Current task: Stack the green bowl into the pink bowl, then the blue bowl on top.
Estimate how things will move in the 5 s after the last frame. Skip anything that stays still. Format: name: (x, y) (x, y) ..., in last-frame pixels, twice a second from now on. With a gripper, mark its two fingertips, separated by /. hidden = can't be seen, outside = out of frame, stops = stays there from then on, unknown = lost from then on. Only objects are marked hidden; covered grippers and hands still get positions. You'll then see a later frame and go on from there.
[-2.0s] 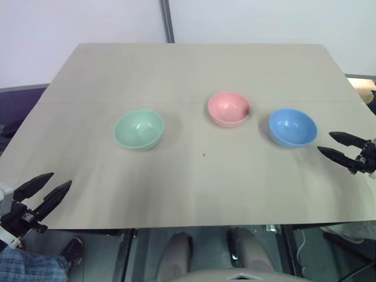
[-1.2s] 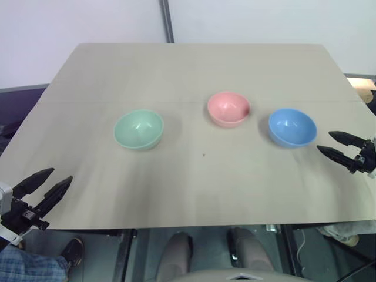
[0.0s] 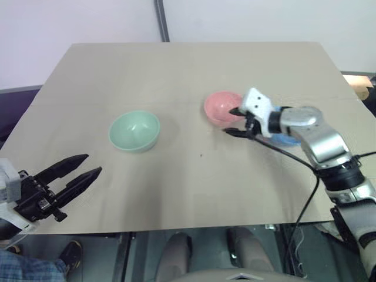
pink bowl: (226, 109) (217, 115) (206, 123) (194, 134) (193, 142) (197, 145) stops
green bowl: (135, 131) (135, 131) (135, 131) (135, 131) (135, 131) (135, 131) (139, 129) (139, 129) (135, 127) (131, 124) (130, 122)
left gripper: (89, 155)/(102, 167) (94, 154)/(106, 165) (97, 152)/(109, 164) (100, 153)/(112, 164) (100, 154)/(112, 165) (99, 155)/(111, 166) (92, 152)/(105, 162) (80, 142)/(93, 152) (100, 141)/(109, 149) (119, 140)/(126, 146) (132, 140)/(136, 145)
right gripper: (229, 112)/(222, 130) (219, 121)/(214, 135) (210, 135)/(207, 144) (199, 150)/(197, 155) (199, 152)/(196, 164) (209, 145)/(207, 164) (253, 131)/(251, 148) (281, 117)/(280, 135) (279, 114)/(277, 132) (277, 111)/(274, 129) (275, 110)/(271, 127)

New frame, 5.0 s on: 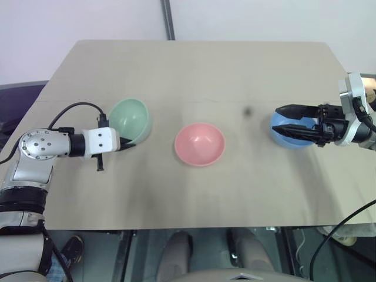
green bowl: (130, 122) (165, 117) (195, 123) (202, 136) (202, 138) stops
blue bowl: (293, 128) (293, 128) (293, 128) (293, 128) (293, 128) (293, 128) (293, 128) (294, 128) (299, 125) (288, 120) (206, 113)
left gripper: (132, 140)/(136, 145) (157, 140)/(159, 146) (186, 144)/(186, 147) (191, 155)/(189, 159) (192, 153)/(189, 159) (182, 129)/(176, 145) (125, 100)/(127, 116) (101, 112)/(106, 124) (106, 121)/(109, 135) (109, 124)/(111, 139) (114, 125)/(116, 140)
right gripper: (275, 110)/(271, 127) (274, 110)/(270, 128) (269, 113)/(266, 130) (269, 112)/(265, 130) (268, 113)/(265, 130) (268, 112)/(265, 130) (269, 114)/(266, 131) (276, 122)/(270, 137) (295, 130)/(289, 146) (281, 135)/(277, 139) (207, 136)/(204, 140)

